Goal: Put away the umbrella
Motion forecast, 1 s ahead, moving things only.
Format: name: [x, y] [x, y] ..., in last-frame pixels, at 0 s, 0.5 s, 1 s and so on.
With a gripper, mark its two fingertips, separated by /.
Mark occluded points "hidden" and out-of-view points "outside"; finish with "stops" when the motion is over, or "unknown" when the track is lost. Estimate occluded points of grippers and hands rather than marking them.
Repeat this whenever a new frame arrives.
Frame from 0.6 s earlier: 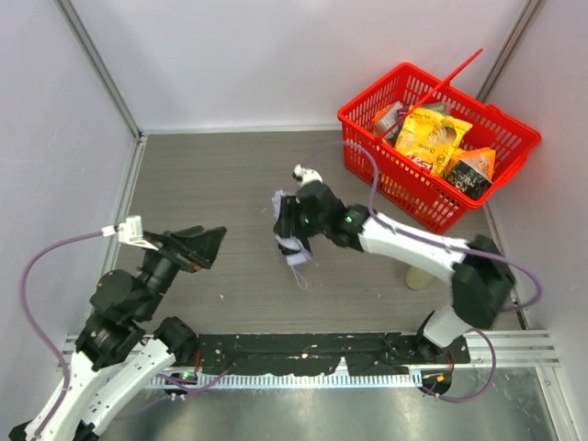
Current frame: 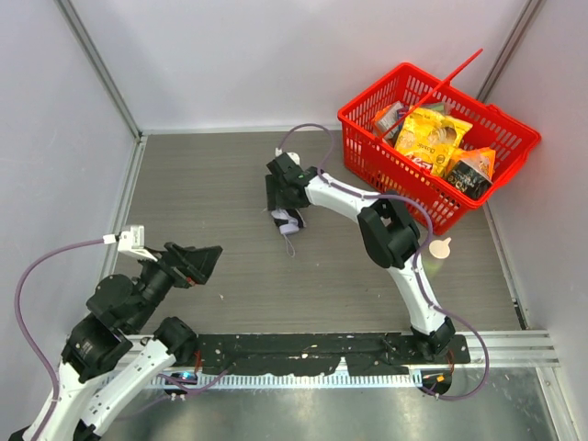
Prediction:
robot's left gripper: [197, 246]/[221, 244] [194, 247]/[217, 245] [185, 236]/[208, 239]
robot's right gripper: [272, 209]/[293, 207] [281, 202]/[308, 195] [368, 224]/[397, 212]

